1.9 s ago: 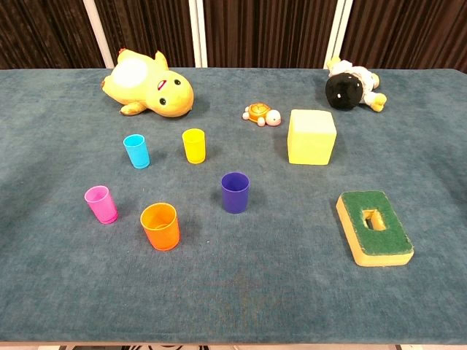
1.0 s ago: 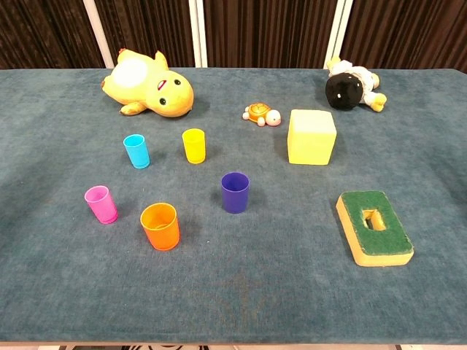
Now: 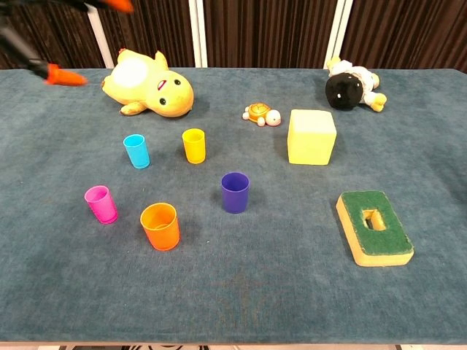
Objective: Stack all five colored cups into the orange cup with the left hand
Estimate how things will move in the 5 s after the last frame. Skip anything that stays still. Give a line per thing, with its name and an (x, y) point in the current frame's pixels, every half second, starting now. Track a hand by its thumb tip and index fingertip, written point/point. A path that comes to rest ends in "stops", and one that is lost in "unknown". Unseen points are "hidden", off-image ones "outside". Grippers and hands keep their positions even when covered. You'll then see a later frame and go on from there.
purple cup: (235, 192) (235, 192) (235, 192) (235, 192) (235, 192) (235, 192) (235, 192) (233, 190) (236, 173) (225, 131) (137, 138)
left robot hand: (85, 81)/(132, 9) (165, 122)/(212, 66) (207, 165)/(247, 120) (215, 195)/(248, 155) (217, 200)/(245, 167) (220, 201)/(245, 174) (231, 203)/(249, 182) (231, 198)/(248, 180) (233, 178)/(250, 160) (220, 136)/(242, 117) (126, 143)/(156, 126)

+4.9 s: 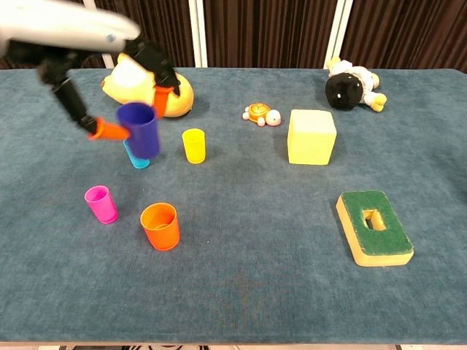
purple cup: (139, 130) (129, 173) (146, 192) (158, 197) (160, 218) (161, 225) stops
left robot hand: (128, 134)/(158, 117) (118, 179)/(147, 161) (134, 201)/(163, 181) (146, 205)/(175, 186) (143, 216)/(189, 182) (128, 198)/(177, 160) (95, 177)/(138, 140) (110, 127)/(141, 90) (147, 116)/(172, 83) (175, 133)/(197, 103) (186, 146)/(205, 118)

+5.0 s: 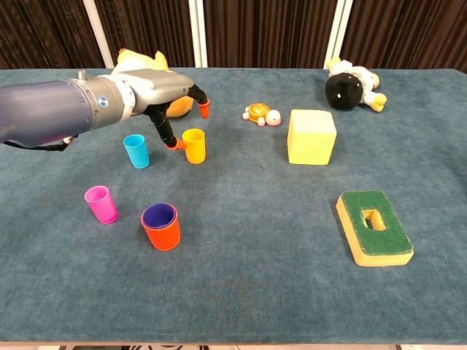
yellow cup: (194, 146) (194, 146) (194, 146) (196, 140) (192, 112) (150, 125) (134, 169) (147, 195) (157, 208) (161, 222) (161, 222)
left robot hand: (186, 146)/(205, 118) (187, 154)/(201, 131) (188, 153)/(200, 132) (190, 147)/(201, 126) (184, 120)/(197, 96) (139, 134)/(160, 108) (122, 178)/(147, 157) (135, 204)/(162, 183) (142, 204)/(181, 172) (134, 155)/(183, 97) (117, 123)/(145, 82)

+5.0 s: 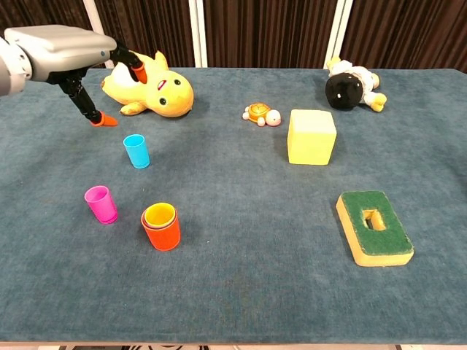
light blue cup: (136, 151) (136, 151) (136, 151) (138, 150) (150, 130) (156, 145) (150, 184) (152, 193) (165, 198) (161, 221) (161, 221)
left robot hand: (117, 123)/(145, 82) (125, 149)/(147, 116) (131, 163)/(146, 138) (139, 159)/(147, 146) (152, 139)/(161, 123) (155, 156)/(173, 140) (147, 198)/(168, 182) (149, 206)/(168, 190) (161, 211)/(182, 195) (148, 217)/(199, 180) (110, 210)/(149, 179)

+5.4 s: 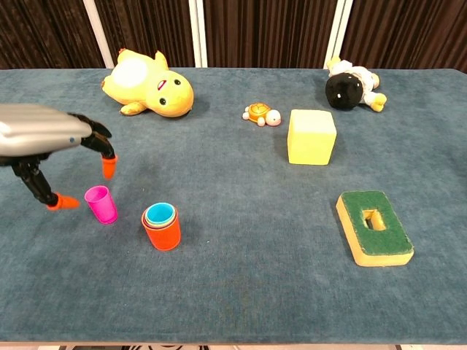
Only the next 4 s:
pink cup: (101, 204) (101, 204) (106, 198) (125, 182) (147, 178) (153, 190) (155, 204) (161, 219) (161, 219)
left robot hand: (79, 204)/(108, 179) (88, 213)/(110, 194) (99, 204)/(115, 190) (117, 187)/(134, 172) (140, 184)/(157, 168) (145, 196)/(163, 181) (141, 196)/(169, 169) (136, 187)/(182, 141) outside

